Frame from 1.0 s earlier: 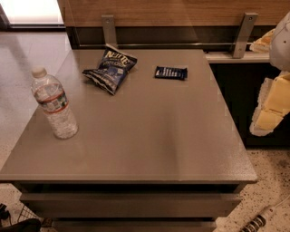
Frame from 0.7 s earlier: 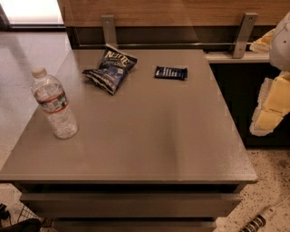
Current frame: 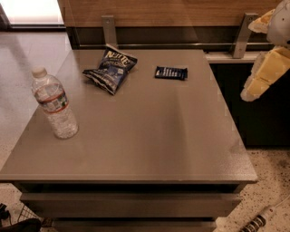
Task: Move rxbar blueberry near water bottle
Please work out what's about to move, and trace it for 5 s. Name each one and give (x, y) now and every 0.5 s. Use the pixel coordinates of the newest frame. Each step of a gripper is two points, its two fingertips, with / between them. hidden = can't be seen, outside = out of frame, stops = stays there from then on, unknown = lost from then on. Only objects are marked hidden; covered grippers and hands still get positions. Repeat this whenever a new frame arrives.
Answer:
robot gripper: (244, 98)/(249, 27) (224, 79)/(237, 26) (207, 77)/(223, 40) (197, 78)/(213, 44) (191, 81)/(204, 47) (180, 85)/(191, 52) (173, 87)/(181, 55) (170, 86)/(179, 60) (167, 82)/(174, 62) (166, 77)/(169, 65) (166, 77)/(169, 66)

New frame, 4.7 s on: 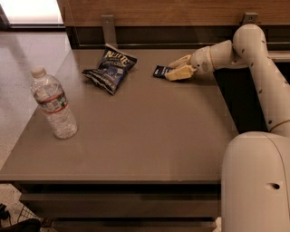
dark blue rxbar blueberry: (170, 74) (170, 74) (170, 74) (170, 74) (170, 74) (175, 65) (182, 48) (148, 84) (125, 110) (113, 126) (113, 126)
robot gripper: (166, 77)/(169, 66) (166, 77)/(169, 66) (166, 77)/(169, 66) (166, 77)/(169, 66) (166, 77)/(169, 66) (170, 70)/(175, 56) (177, 55)/(184, 36) (142, 92)/(148, 70) (118, 118)/(123, 96) (106, 133)/(110, 112) (106, 133)/(110, 113)

